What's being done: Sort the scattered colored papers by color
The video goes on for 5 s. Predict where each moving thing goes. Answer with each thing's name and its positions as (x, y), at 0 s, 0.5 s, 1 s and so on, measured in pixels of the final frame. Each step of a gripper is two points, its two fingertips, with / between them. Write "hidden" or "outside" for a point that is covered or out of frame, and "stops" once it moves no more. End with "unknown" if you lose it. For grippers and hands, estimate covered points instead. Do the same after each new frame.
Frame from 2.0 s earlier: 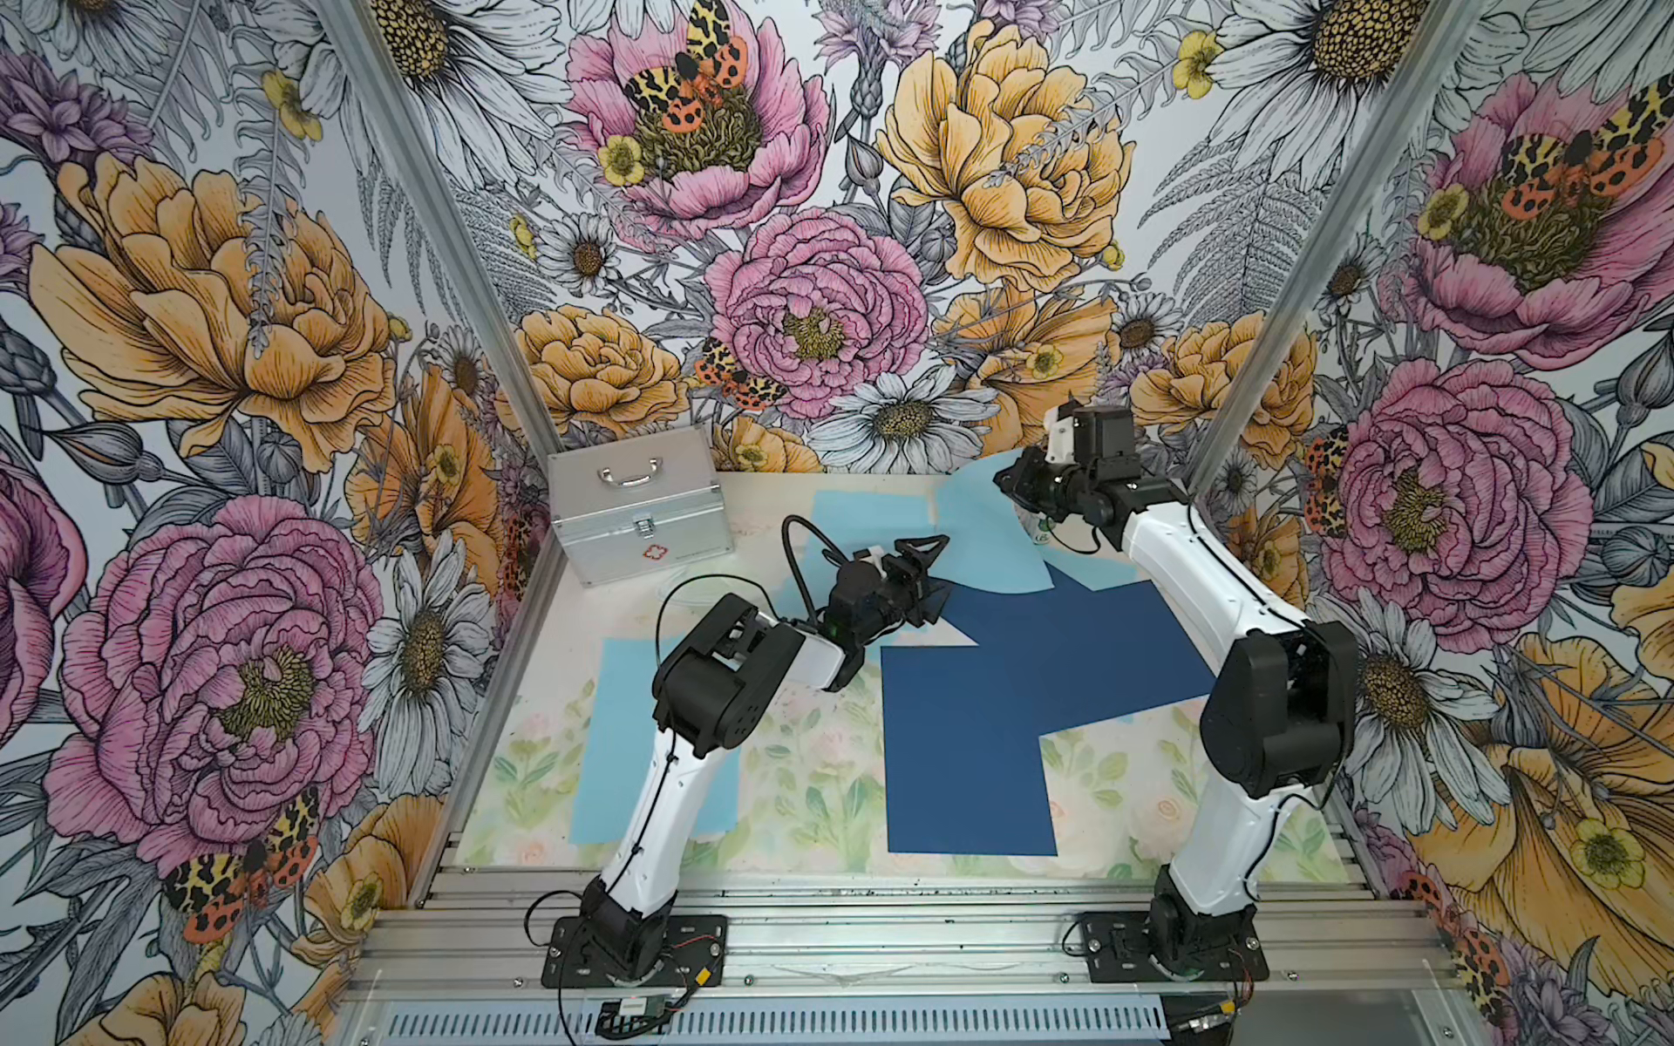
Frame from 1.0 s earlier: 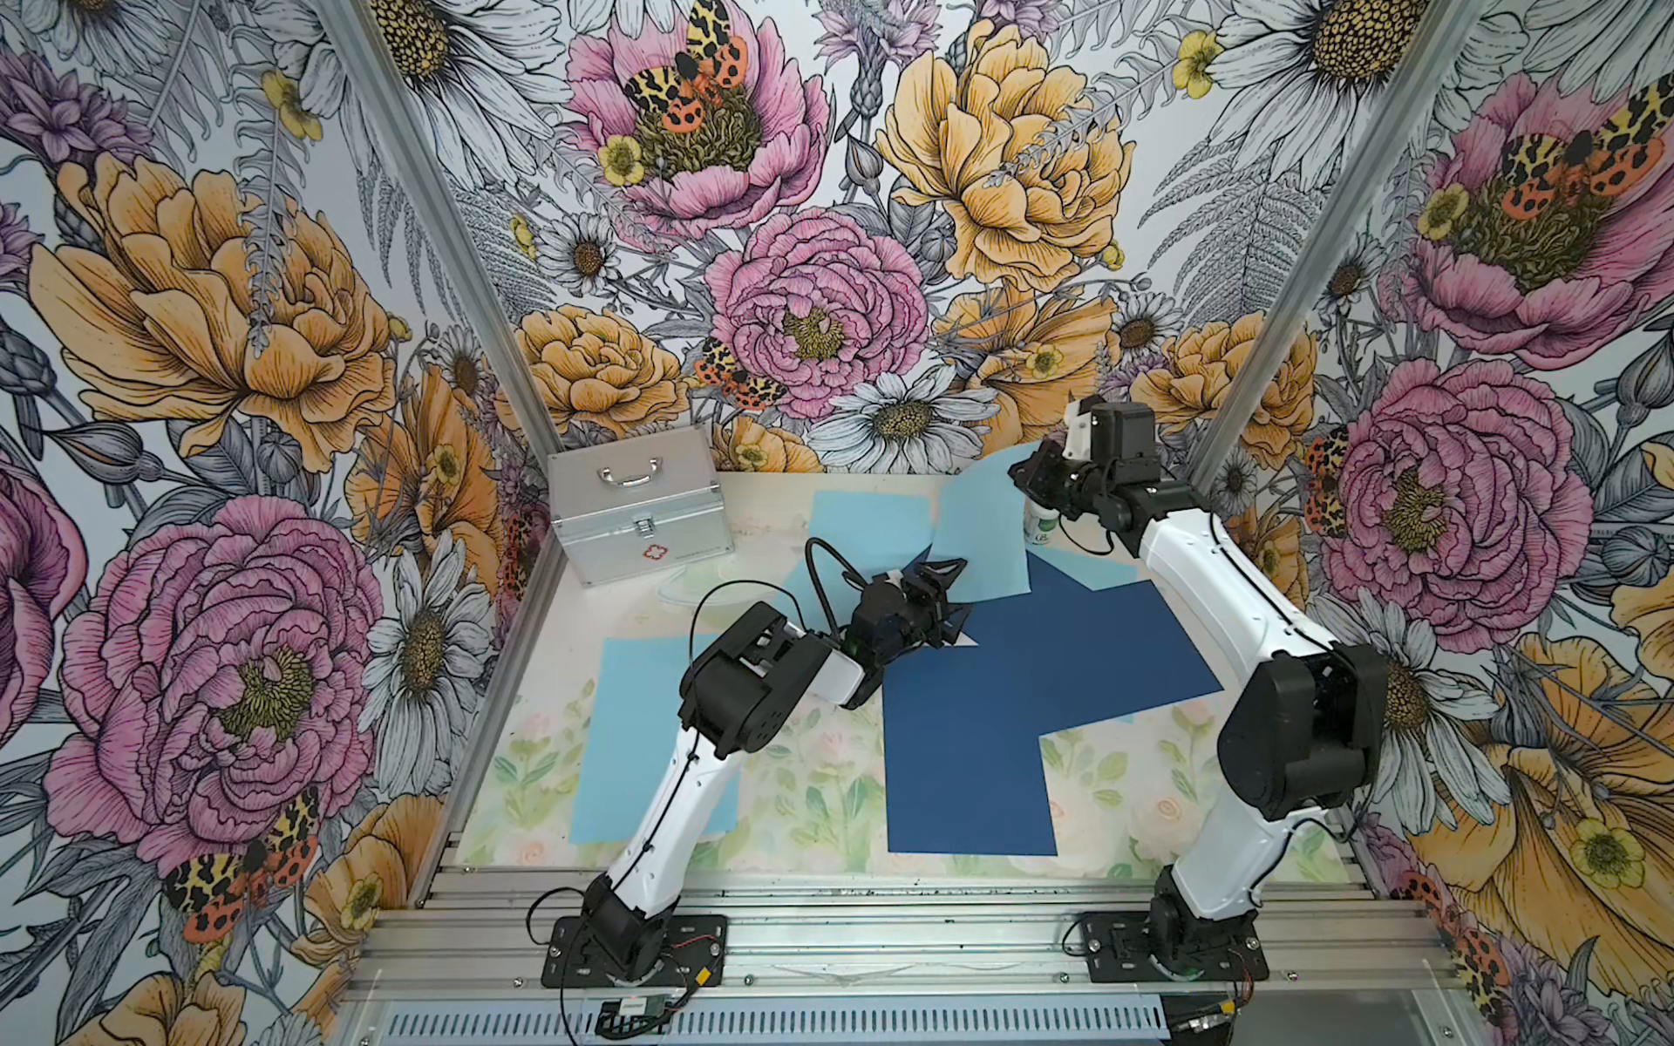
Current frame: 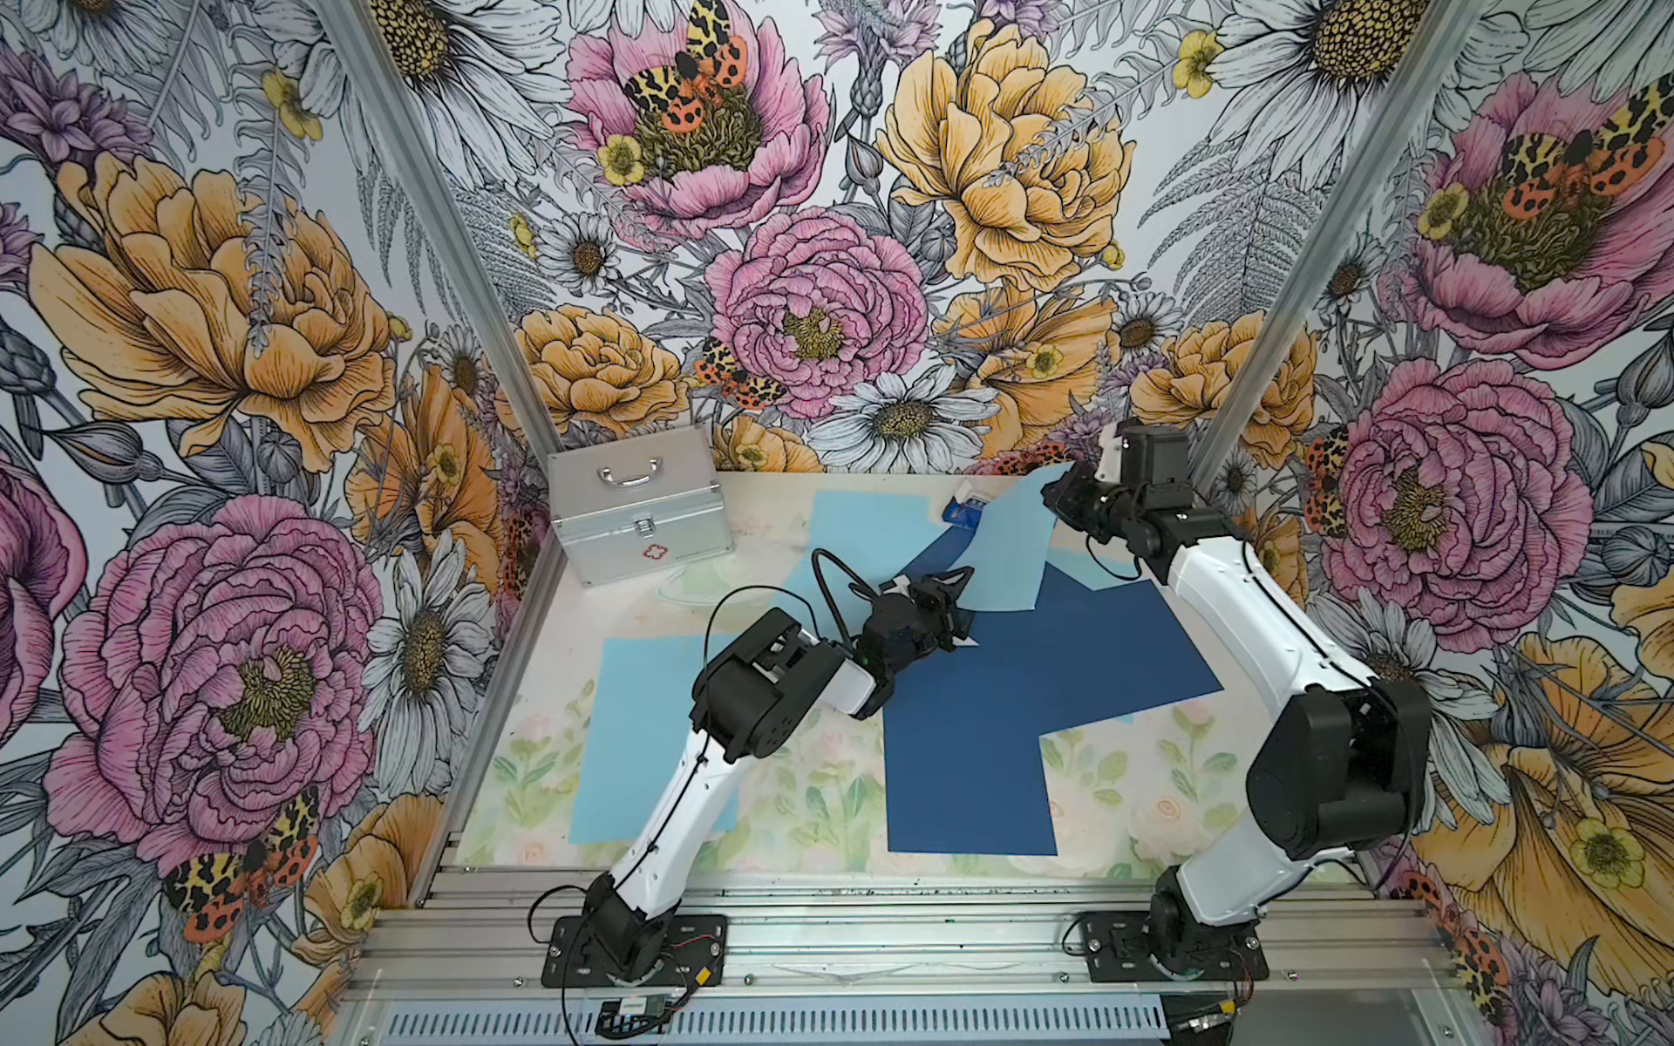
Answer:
light blue paper sheet: (1010, 547) (1017, 552) (1031, 565) (1020, 598) (953, 589) hidden (970, 489) (944, 481) (939, 500) (936, 507) (916, 505)
robot's left gripper: (980, 597)/(975, 570) (997, 602)/(992, 582) (988, 588)/(988, 587) (963, 590)/(964, 588) (937, 526)/(938, 526) (917, 495)/(919, 496) (938, 504)/(940, 505) (899, 487)/(900, 489) (907, 501)/(909, 502) (884, 484)/(885, 485) (789, 475)/(854, 496)
robot's right gripper: (1044, 489)/(1044, 489) (1050, 493)/(1050, 494) (1061, 514)/(1062, 515) (1072, 536)/(1096, 555) (1060, 557)/(1099, 578) (996, 567)/(1032, 562) (992, 570)/(1024, 542) (1007, 551)/(1026, 501) (995, 522)/(1004, 480) (995, 501)/(995, 500) (981, 480)/(981, 479)

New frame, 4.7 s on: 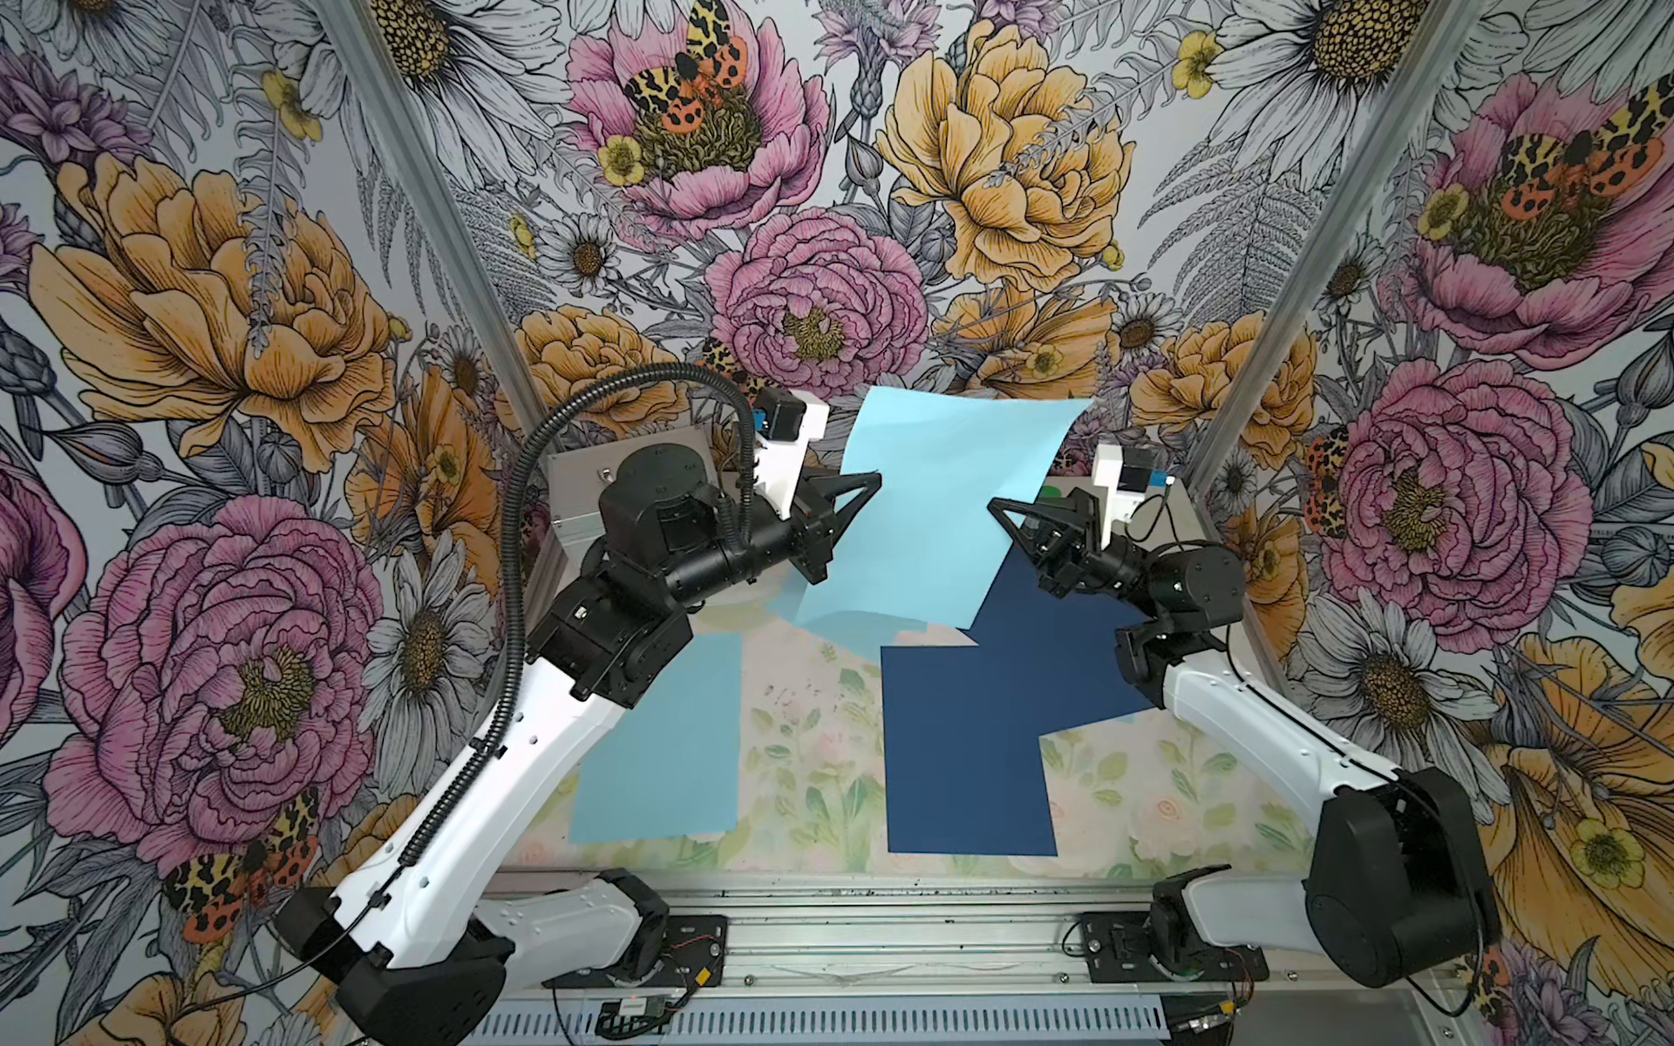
light blue paper sheet: (936, 507) (902, 504) (845, 536) (753, 622) (654, 635) (654, 679) (658, 696) (657, 715) stops
robot's left gripper: (876, 477)/(880, 480) (705, 507)/(772, 501) (584, 609)/(631, 557) (571, 616)/(598, 556) (543, 600)/(568, 538) (569, 617)/(594, 557) (623, 645)/(657, 589) (637, 693)/(678, 639) (642, 695)/(681, 640) stops
robot's right gripper: (993, 499)/(993, 498) (967, 479)/(967, 478) (869, 537)/(869, 536) (717, 602)/(717, 601) (682, 617)/(683, 616) (712, 644)/(713, 644) (701, 681)/(701, 681) (700, 685)/(701, 685) (700, 693)/(701, 693) (704, 698)/(705, 698) (717, 699)/(732, 702)

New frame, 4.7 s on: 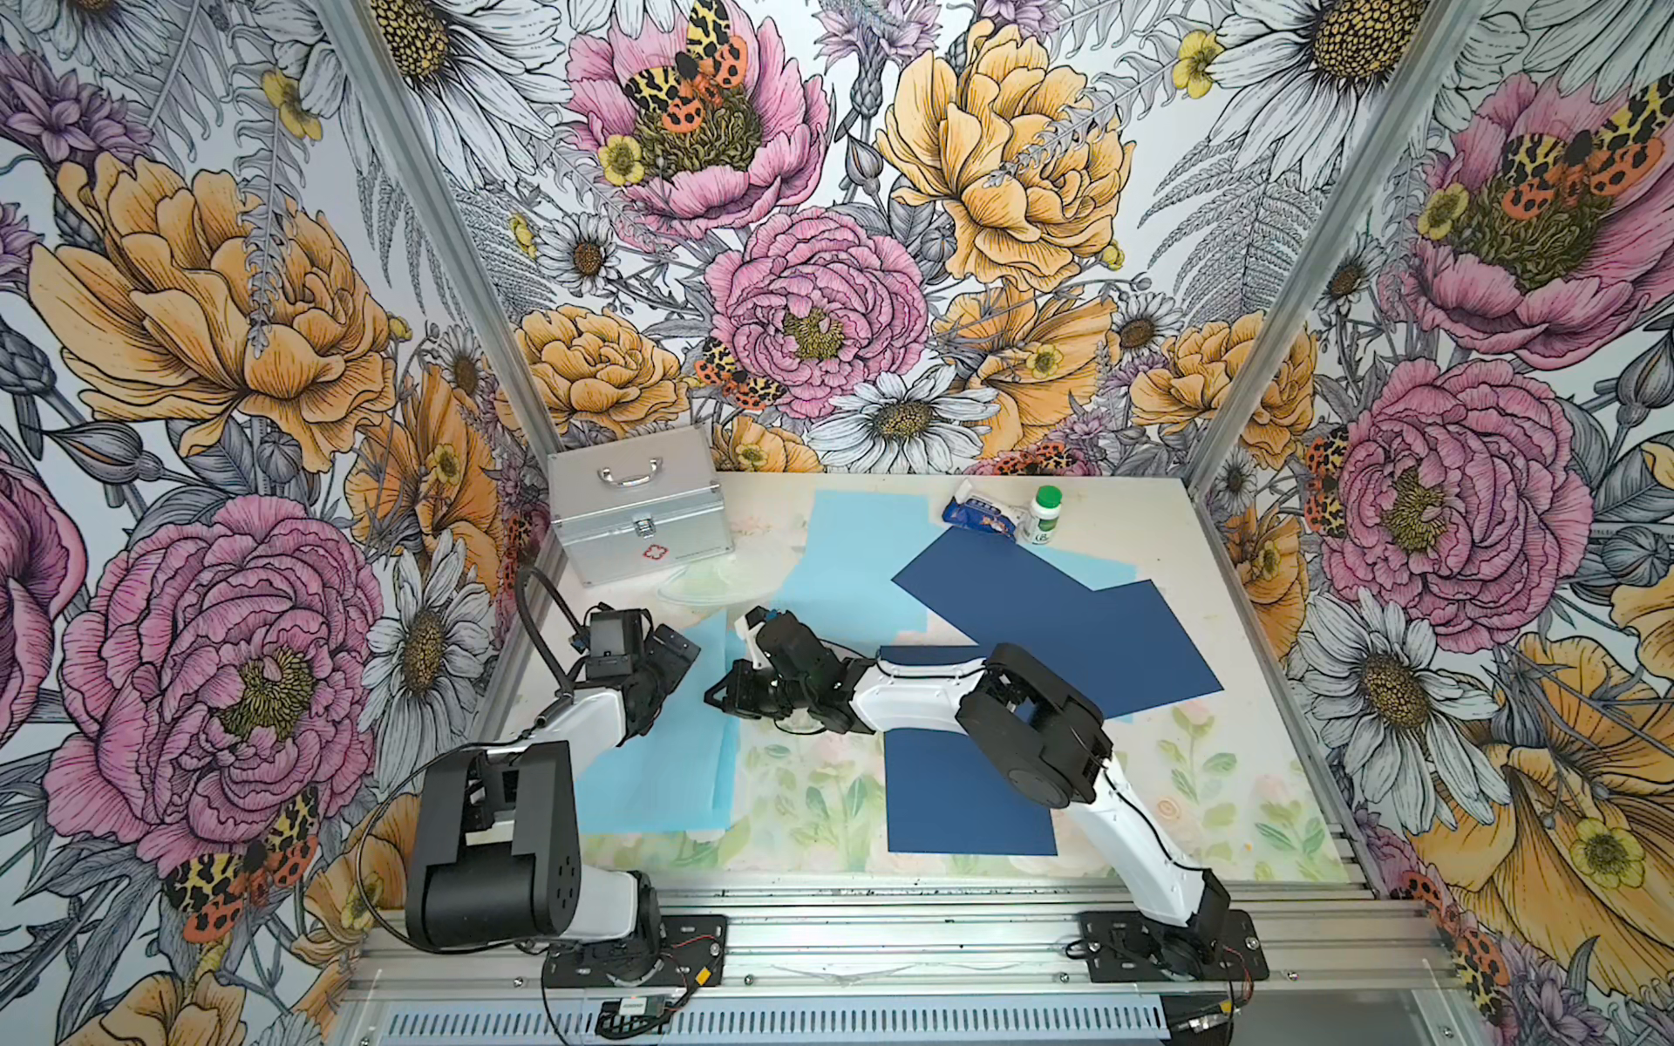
robot's left gripper: (653, 701)/(688, 647) (655, 700)/(689, 647) (674, 643)/(714, 594) (802, 551)/(846, 525) (877, 541)/(919, 526) (896, 562)/(937, 546) (911, 572)/(949, 551) (926, 575)/(962, 553) (922, 582)/(967, 565) (893, 571)/(943, 558) (895, 570)/(944, 556)
robot's right gripper: (705, 697)/(706, 697) (728, 671)/(757, 677) (882, 581)/(924, 596) (1037, 575)/(1088, 607) (1081, 559)/(1130, 594) (1073, 580)/(1119, 613) (1058, 569)/(1100, 602) (1038, 566)/(1076, 598) (1049, 571)/(1095, 601) (1084, 574)/(1137, 600) (1076, 583)/(1117, 606)

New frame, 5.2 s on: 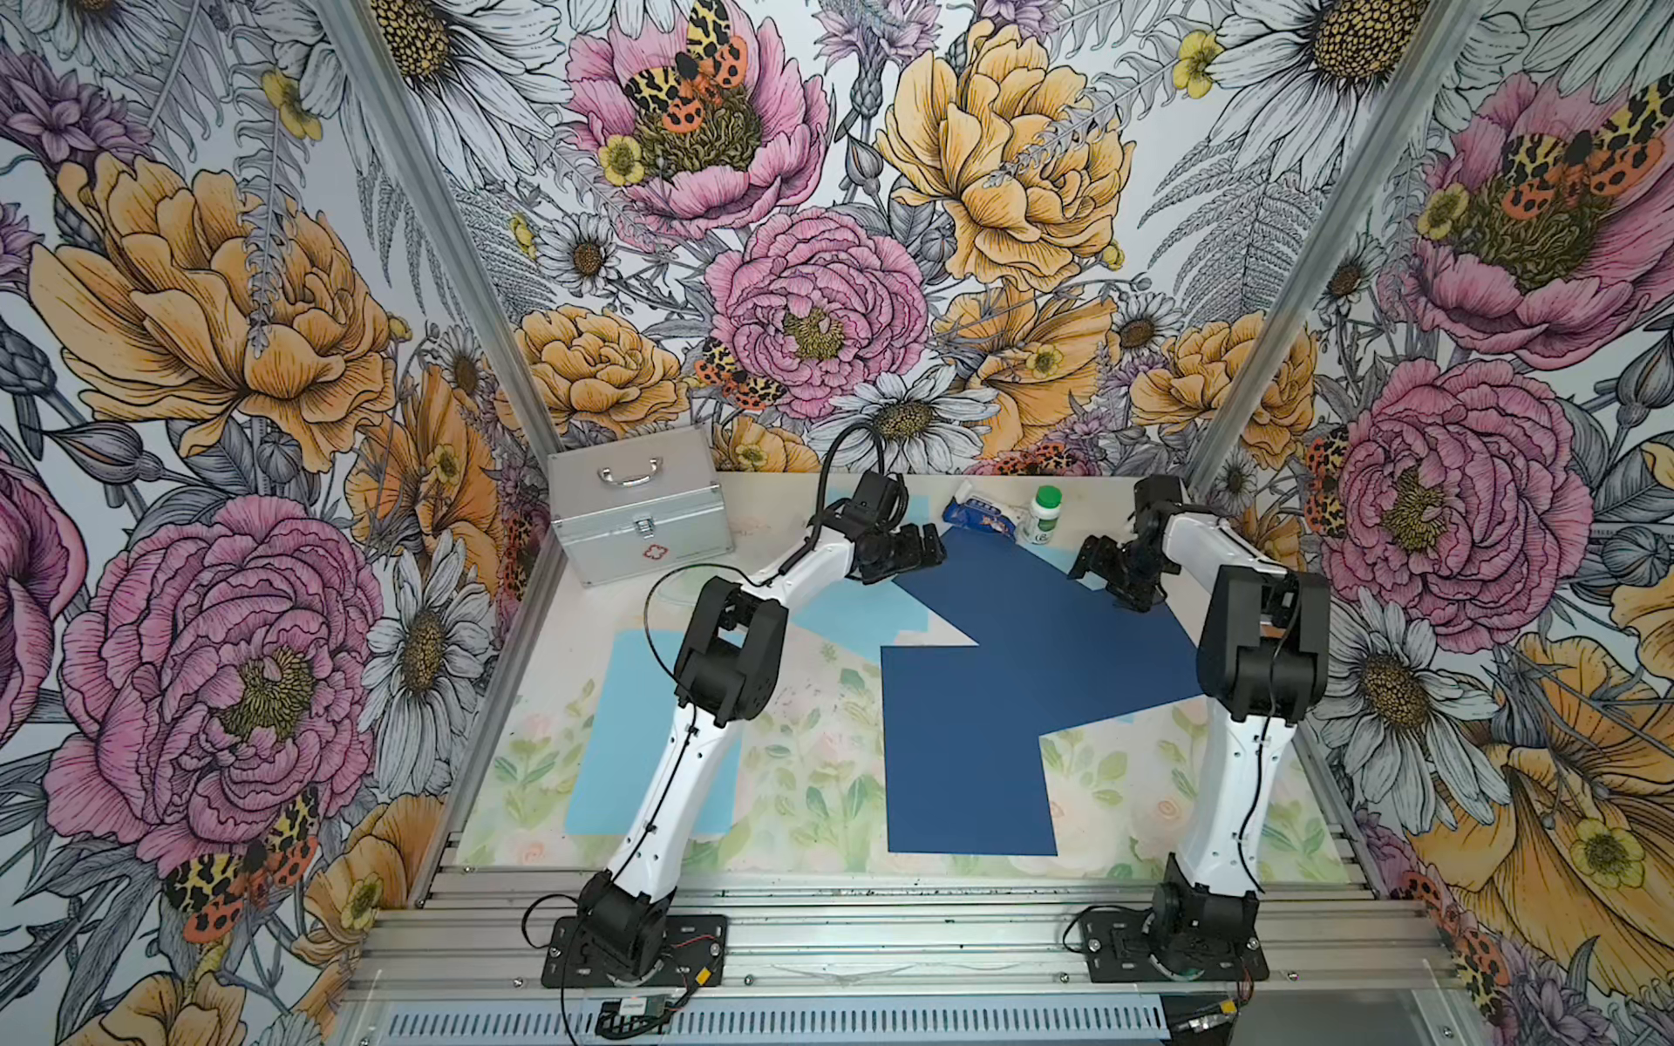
robot's left gripper: (898, 570)/(947, 555) (910, 569)/(956, 552) (928, 576)/(974, 559) (956, 583)/(1002, 565) (981, 593)/(1026, 575) (965, 602)/(1013, 582) (943, 609)/(993, 586) (942, 620)/(991, 596) (956, 617)/(1004, 592) stops
robot's right gripper: (1069, 577)/(1111, 602) (1061, 573)/(1102, 598) (1046, 572)/(1084, 595) (1037, 576)/(1078, 595) (1015, 580)/(1049, 601) (1020, 553)/(1057, 572) (1034, 543)/(1069, 564) (1027, 551)/(1062, 569) (1022, 564)/(1055, 580) (1020, 581)/(1039, 592) (1033, 585)/(1043, 590)

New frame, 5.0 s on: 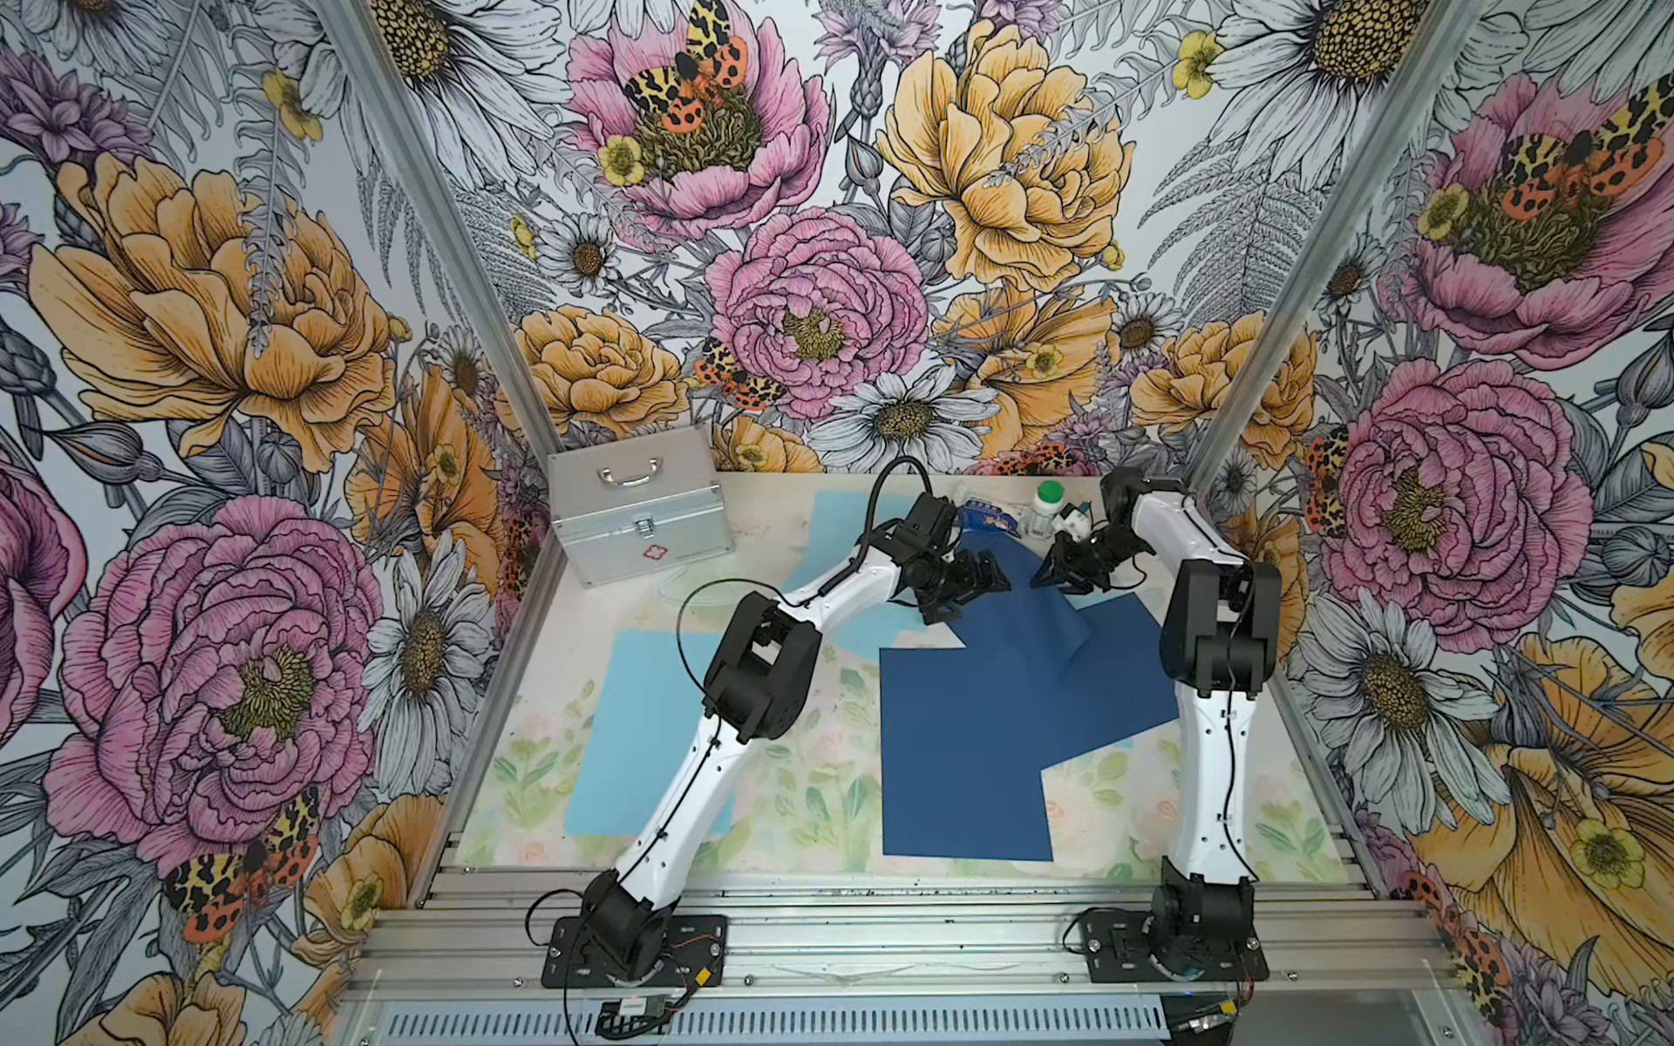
dark blue paper sheet: (1004, 596) (1007, 596) (1016, 594) (1022, 577) (1025, 546) (1022, 531) (1012, 531) (1021, 564) (966, 633) (944, 664) (951, 685)
robot's left gripper: (964, 614)/(1011, 589) (961, 611)/(1007, 585) (918, 599)/(964, 570) (928, 624)/(971, 590) (950, 628)/(978, 582) (984, 608)/(977, 557) (997, 574)/(984, 539) (987, 574)/(987, 573) (944, 642)/(947, 640) (900, 697)/(901, 697) (935, 696)/(936, 695)
robot's right gripper: (1033, 585)/(1043, 590) (1041, 575)/(1046, 577) (1046, 556)/(1051, 559) (1039, 525)/(1044, 529) (1025, 483)/(1030, 486) (1024, 464)/(1030, 468) (1027, 473)/(1032, 476) (1045, 488)/(1076, 507) (1062, 544)/(1103, 570) (1026, 589)/(1066, 613) (1011, 583)/(1050, 605)

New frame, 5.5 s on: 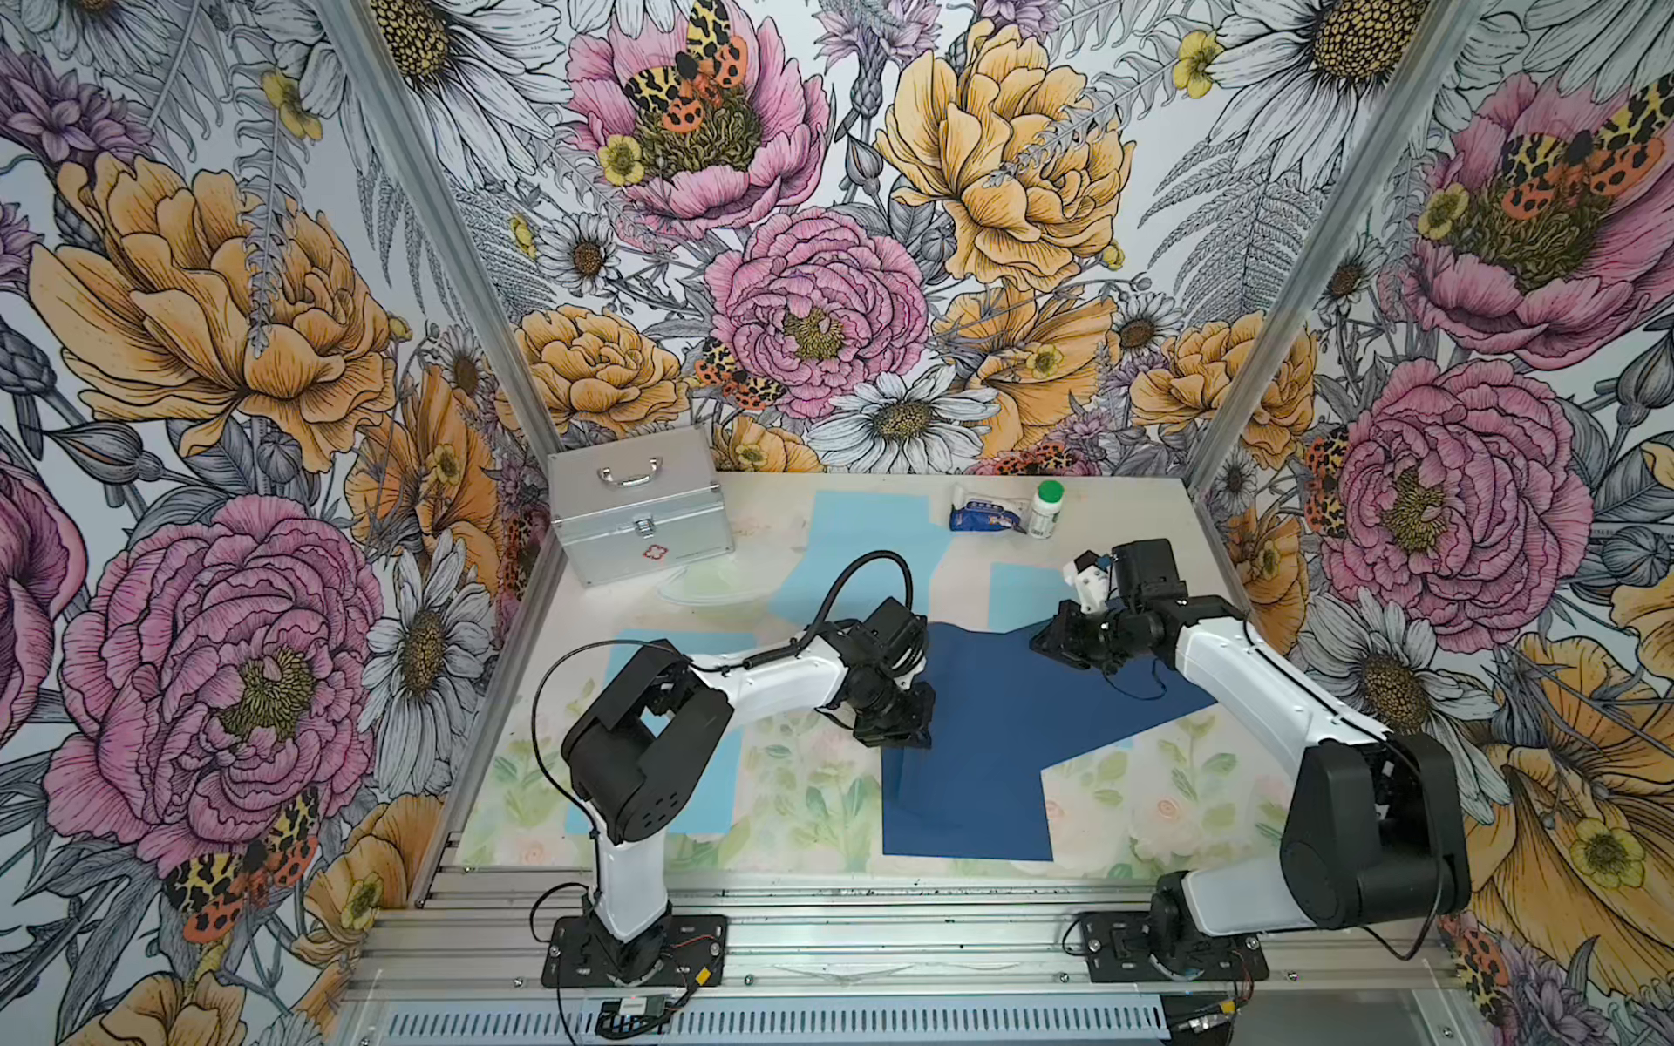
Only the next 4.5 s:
dark blue paper sheet: (963, 717) (968, 728) (975, 740) (975, 746) stops
robot's left gripper: (929, 746)/(930, 746) (925, 774)/(926, 773) (930, 763)/(931, 762) (938, 779)/(939, 779) (934, 779)/(935, 778) (912, 778)/(942, 774) (845, 695)/(889, 684) (861, 746)/(910, 737) (883, 709)/(944, 701) (982, 621)/(1033, 623)
robot's right gripper: (1029, 645)/(1030, 645) (1018, 682)/(1018, 682) (1005, 697)/(1005, 697) (1004, 698)/(1005, 698) (1003, 708)/(1004, 708) (999, 711)/(999, 711) (993, 710)/(994, 710) (995, 704)/(995, 704) (1051, 675)/(1087, 691) (1098, 684)/(1142, 734)

